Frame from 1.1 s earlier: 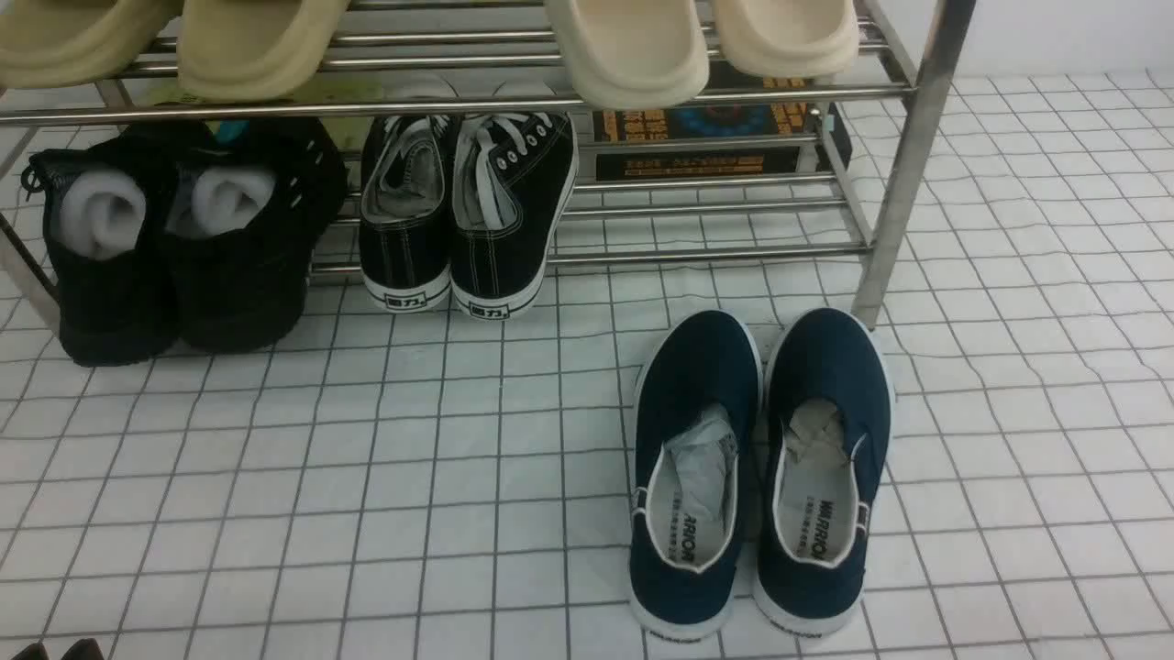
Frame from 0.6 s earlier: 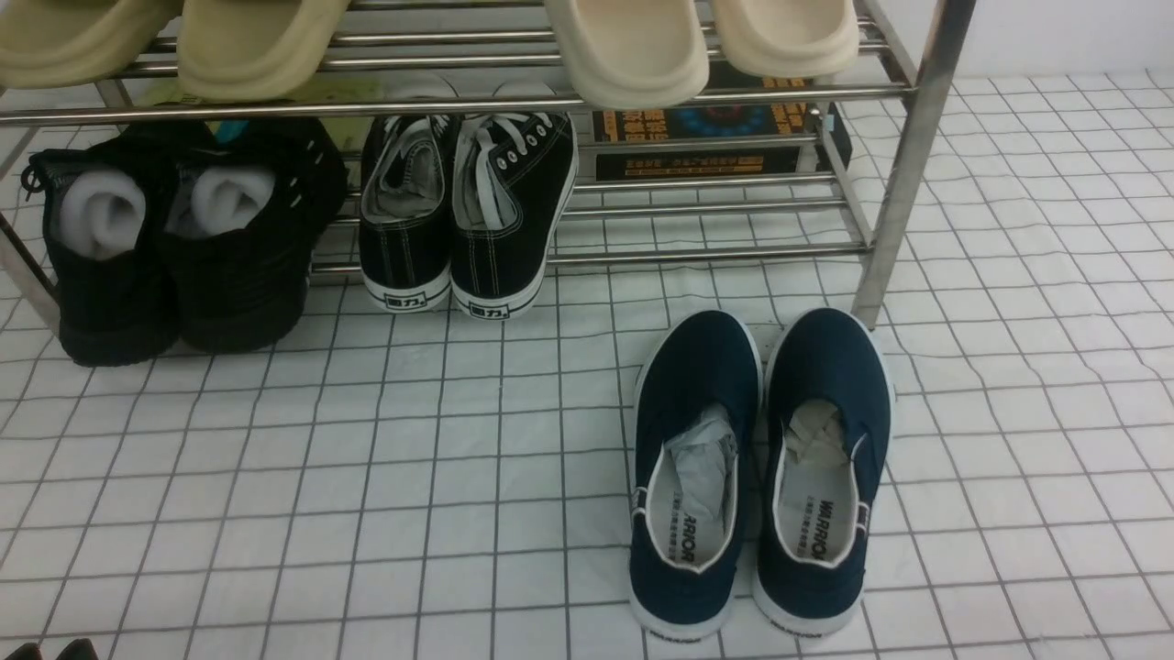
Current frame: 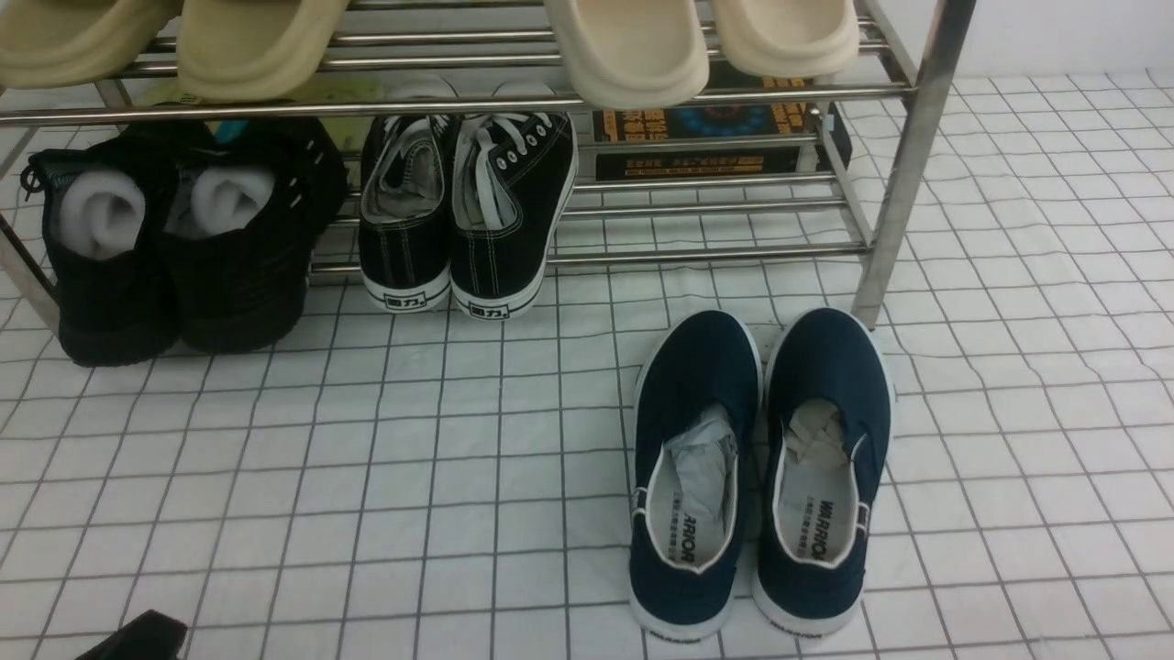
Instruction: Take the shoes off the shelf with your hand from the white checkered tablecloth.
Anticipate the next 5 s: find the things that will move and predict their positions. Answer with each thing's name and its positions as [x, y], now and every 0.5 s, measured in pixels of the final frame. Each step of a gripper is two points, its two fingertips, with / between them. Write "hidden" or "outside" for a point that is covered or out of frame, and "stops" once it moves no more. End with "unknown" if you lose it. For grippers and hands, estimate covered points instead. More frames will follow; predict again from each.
black knit sneaker: [112, 246] [112, 246] [112, 246] [112, 246] [112, 246] [108, 256] [90, 308] [88, 434] [92, 490] stops
robot's left gripper: outside/[160, 642] outside outside [6, 265]/[8, 263] [26, 287]/[62, 232] [68, 331]/[99, 282] [35, 362]/[37, 360] [20, 540]/[23, 538] outside [73, 267]/[145, 221] [188, 272]/[230, 239]

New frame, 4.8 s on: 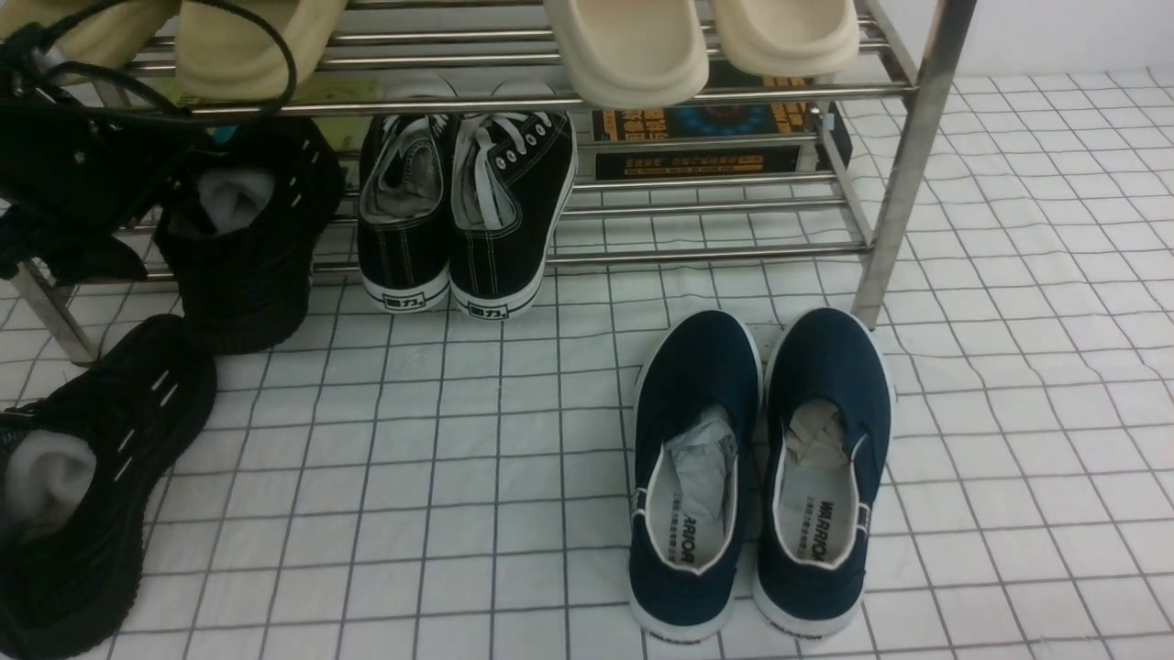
black knit sneaker: [249, 231] [251, 255] [255, 325] [259, 395] [262, 466] [264, 469] stops
robot's left gripper: [153, 263]/[213, 221] [197, 294]/[199, 293] [235, 470]/[238, 469] [206, 512]/[210, 512] [194, 514]/[208, 511] [85, 478]/[136, 473] [115, 510]/[115, 510] [5, 571]/[5, 571] [61, 644]/[64, 644] outside outside

